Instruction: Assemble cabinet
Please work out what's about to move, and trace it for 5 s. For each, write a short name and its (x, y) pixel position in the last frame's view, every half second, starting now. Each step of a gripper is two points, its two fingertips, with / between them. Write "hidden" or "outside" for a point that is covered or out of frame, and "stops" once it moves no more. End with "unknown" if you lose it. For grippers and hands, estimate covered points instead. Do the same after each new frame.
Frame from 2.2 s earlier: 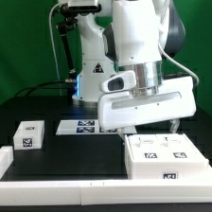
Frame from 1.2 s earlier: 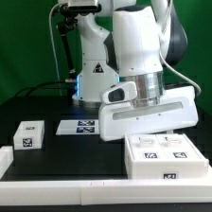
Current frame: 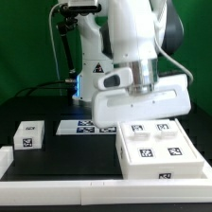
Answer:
white cabinet body with doors: (158, 152) (153, 144) (153, 142) (153, 142) (152, 143) (154, 145) (155, 147) stops
gripper: (144, 139)/(144, 139) (145, 117)/(145, 117) (144, 108)/(144, 108) (145, 109)/(145, 109) (148, 98)/(148, 98) (148, 99)/(149, 99) (134, 102)/(163, 98) (95, 117)/(131, 112) (43, 122)/(77, 117) (41, 122)/(75, 117) (16, 129)/(50, 124)

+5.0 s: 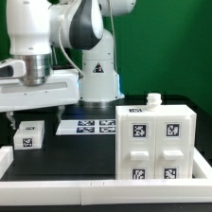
white rectangular cabinet top: (29, 134) (29, 134) (29, 134) (36, 134) (56, 115) (81, 96) (99, 92) (115, 85) (142, 78) (150, 82) (154, 85)
gripper: (16, 129)/(50, 124) (11, 132)/(46, 128) (13, 137)/(44, 132) (21, 136)/(45, 132) (44, 114)/(67, 110) (76, 95)/(101, 93) (82, 96)/(108, 93) (100, 82)/(126, 80) (129, 82)/(157, 78) (132, 85)/(159, 81) (135, 89)/(164, 84)

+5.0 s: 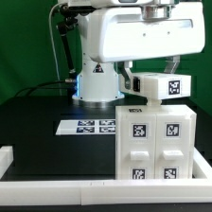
white cabinet body with doors: (155, 147) (155, 147) (155, 147) (155, 147) (155, 147) (158, 147) (160, 147) (163, 147) (166, 147) (168, 146) (168, 146)
white rectangular cabinet top: (154, 85) (156, 88) (157, 93) (157, 93) (157, 92) (158, 93) (159, 93) (161, 94) (165, 94) (170, 93) (171, 93)
gripper: (135, 89)/(164, 84) (136, 95)/(164, 90) (138, 97)/(165, 92) (138, 97)/(165, 92) (136, 95)/(168, 91) (140, 96)/(175, 94) (144, 96)/(179, 95) (152, 95)/(183, 95) (160, 94)/(182, 96) (166, 93)/(177, 97) (172, 92)/(175, 97)

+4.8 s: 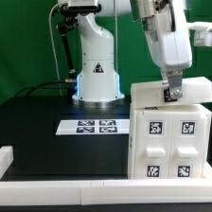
white rectangular cabinet top: (173, 92) (168, 94) (165, 94) stops
gripper: (171, 92)/(176, 97) (174, 90)/(177, 96) (174, 71)/(181, 72) (168, 72)/(197, 70) (162, 74)/(207, 67) (157, 75)/(209, 67) (159, 76)/(205, 67) (168, 76)/(192, 72) (174, 86)/(180, 81) (166, 95)/(172, 88) (165, 94)/(171, 89)

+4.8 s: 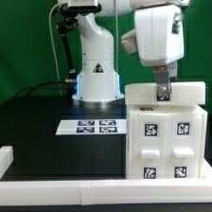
white rectangular cabinet top: (165, 94) (166, 94) (168, 95) (169, 95) (166, 95) (165, 95) (169, 95) (170, 95) (169, 95) stops
gripper: (165, 94)/(171, 89) (161, 94)/(174, 89) (154, 95)/(181, 89) (151, 95)/(185, 90) (149, 95)/(184, 90) (150, 95)/(181, 91) (158, 93)/(175, 92) (163, 92)/(170, 94) (165, 92)/(166, 95) (168, 81)/(171, 81) (167, 78)/(178, 76)

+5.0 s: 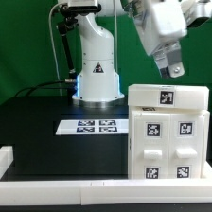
gripper: (167, 78)/(178, 76) (158, 78)/(199, 70) (151, 79)/(202, 69) (152, 78)/(201, 69) (158, 80)/(190, 73) (165, 88)/(179, 82) (166, 101)/(174, 93) (166, 100)/(173, 94) (158, 100)/(178, 93) (153, 100)/(183, 94) (149, 99)/(184, 94)

